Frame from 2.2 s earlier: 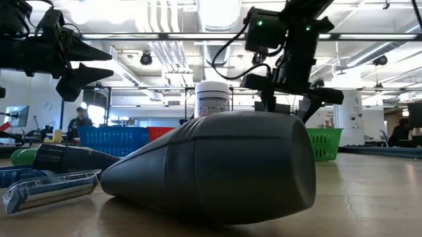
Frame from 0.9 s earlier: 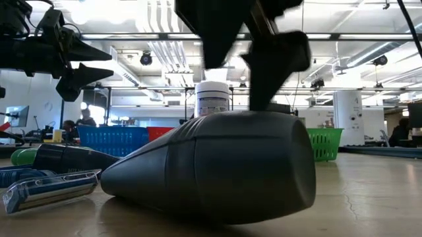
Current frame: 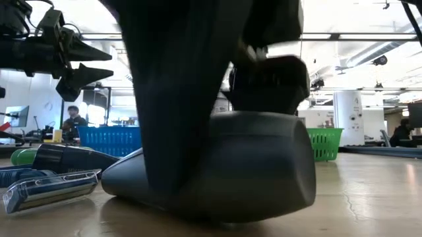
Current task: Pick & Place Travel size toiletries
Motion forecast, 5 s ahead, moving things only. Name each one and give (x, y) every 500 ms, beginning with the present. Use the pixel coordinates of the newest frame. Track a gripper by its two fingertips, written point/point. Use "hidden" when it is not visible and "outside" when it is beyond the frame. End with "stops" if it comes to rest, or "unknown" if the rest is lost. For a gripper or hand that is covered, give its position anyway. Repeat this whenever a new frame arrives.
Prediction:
dark gray bottle: (214, 167) (229, 163) (309, 20) (317, 54) (314, 79) (309, 102) (303, 125) stops
robot's left gripper: (111, 77)/(110, 64) (111, 77)/(110, 64) (111, 77)/(110, 64) (111, 77)/(110, 64) (111, 77)/(110, 64) (111, 77)/(110, 64) (111, 77)/(110, 64) (111, 77)/(110, 64) (111, 77)/(110, 64) (111, 77)/(110, 64) (112, 71)/(112, 52)
robot's right gripper: (179, 175)/(247, 181) (236, 194)/(270, 190) (292, 33)/(325, 48) (302, 56)/(330, 57) (302, 111)/(324, 113) (295, 122)/(321, 125) (282, 95)/(315, 103) (262, 87)/(306, 99) (203, 129)/(259, 137) (243, 107)/(285, 110) (292, 70)/(322, 74)

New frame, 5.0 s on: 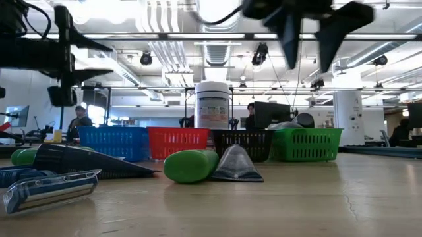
dark blue tube: (91, 163) (91, 163) (91, 163) (91, 163) (91, 163) (91, 163) (91, 163) (92, 164) (92, 165) (95, 155) (114, 110)
robot's left gripper: (112, 71)/(112, 52) (124, 41)/(124, 20) (136, 43)/(138, 31) (141, 50)/(138, 37) (122, 49)/(110, 35) (82, 90)/(66, 75) (90, 110)/(63, 100) (94, 157)/(62, 162) (92, 171)/(67, 177) (86, 174)/(65, 179) (111, 99)/(104, 88)
robot's right gripper: (292, 70)/(322, 74) (327, 79)/(355, 85) (322, 87)/(354, 95) (315, 88)/(355, 96) (324, 85)/(361, 95) (373, 77)/(399, 88) (407, 71)/outside (400, 82)/outside (406, 91)/outside (408, 92)/outside (418, 70)/outside

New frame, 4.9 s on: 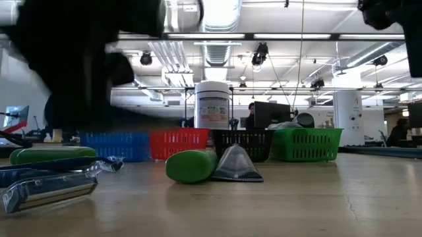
dark blue tube: (105, 117) (150, 86) (173, 94) (176, 117) (178, 141) (179, 150) stops
gray-blue tube: (237, 165) (237, 165) (237, 165) (237, 165) (237, 165) (237, 165) (234, 165) (218, 154) (205, 103) (192, 70) (182, 108)
green bottle: (191, 166) (191, 166) (191, 166) (191, 166) (191, 166) (191, 166) (188, 166) (171, 165) (163, 163) (156, 161) (156, 161)
robot's left gripper: (99, 128)/(87, 122) (168, 49)/(179, 36) (188, 109)/(199, 103) (187, 127)/(201, 120) (194, 95)/(211, 80) (220, 110)/(243, 93) (221, 156)/(260, 149) (220, 164)/(244, 164) (223, 108)/(238, 102) (196, 68)/(206, 65) (185, 112)/(194, 110)
robot's right gripper: (421, 78)/outside (400, 51)/outside (398, 52)/outside (397, 51)/outside (400, 52)/outside (407, 55)/outside (417, 54)/outside (417, 54)/outside (418, 56)/outside (414, 56)/outside (406, 56)/outside

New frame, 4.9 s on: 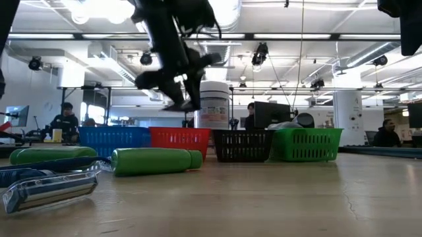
dark blue tube: (179, 150) (179, 150) (179, 150) (174, 150) (163, 151) (158, 151) (158, 151) (158, 151) (158, 151) hidden hidden
gray-blue tube: (182, 106) (181, 118) (179, 120) (174, 126) (165, 137) (162, 142) stops
red basket: (180, 144) (180, 144) (179, 144) (174, 144) (163, 144) (159, 144) stops
blue basket: (114, 144) (114, 144) (113, 144) (107, 144) (94, 144) (89, 144) stops
robot's left gripper: (188, 106)/(198, 103) (187, 115)/(198, 112) (178, 123)/(190, 120) (172, 120)/(184, 117) (166, 129)/(177, 126) (168, 97)/(175, 92) (146, 101)/(142, 90) (142, 116)/(139, 104) (159, 137)/(156, 140) (156, 168)/(154, 176) (165, 163)/(166, 165)
robot's right gripper: (410, 56)/outside (407, 57)/outside (405, 56)/outside (409, 56)/outside (408, 56)/outside (407, 56)/outside (409, 56)/outside (413, 56)/outside (414, 56)/outside (421, 67)/outside outside

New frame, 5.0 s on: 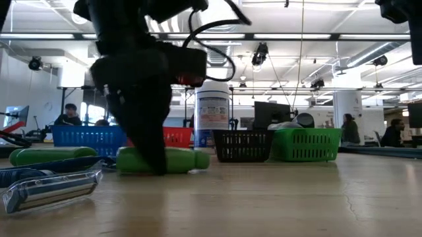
green bottle: (163, 161) (226, 93) hidden hidden hidden hidden hidden hidden hidden (250, 39) (235, 91)
robot's left gripper: (165, 163)/(166, 165) (224, 101)/(234, 92) (246, 86)/(258, 76) (231, 24)/(238, 9) outside outside outside outside outside outside (115, 13)/outside
robot's right gripper: outside (408, 51)/outside (386, 36)/outside outside/(359, 37) outside outside outside outside outside (238, 34)/(249, 48) (223, 102)/(235, 108)

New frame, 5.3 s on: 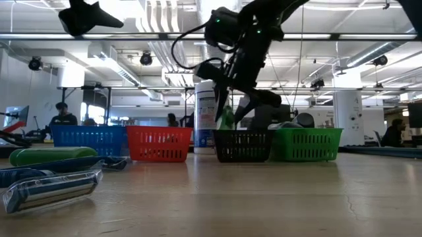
green bottle: (226, 122) (240, 125) (242, 143) stops
green bottle: (54, 157) (54, 157) (54, 157) (54, 157) (54, 157) (54, 157) (67, 134) hidden hidden hidden hidden
robot's left gripper: (120, 20)/outside (119, 36)/(116, 10) (93, 57)/(87, 33) (59, 78)/(16, 59) (54, 130)/outside (59, 166)/(8, 178) (64, 160)/(42, 164) (124, 32)/(114, 10) outside outside outside
robot's right gripper: (215, 120)/(230, 126) (222, 123)/(241, 126) (233, 116)/(254, 119) (234, 95)/(249, 98) (242, 78)/(264, 84) (251, 66)/(277, 75) (267, 46)/(285, 59) (251, 23)/(264, 42) outside outside outside

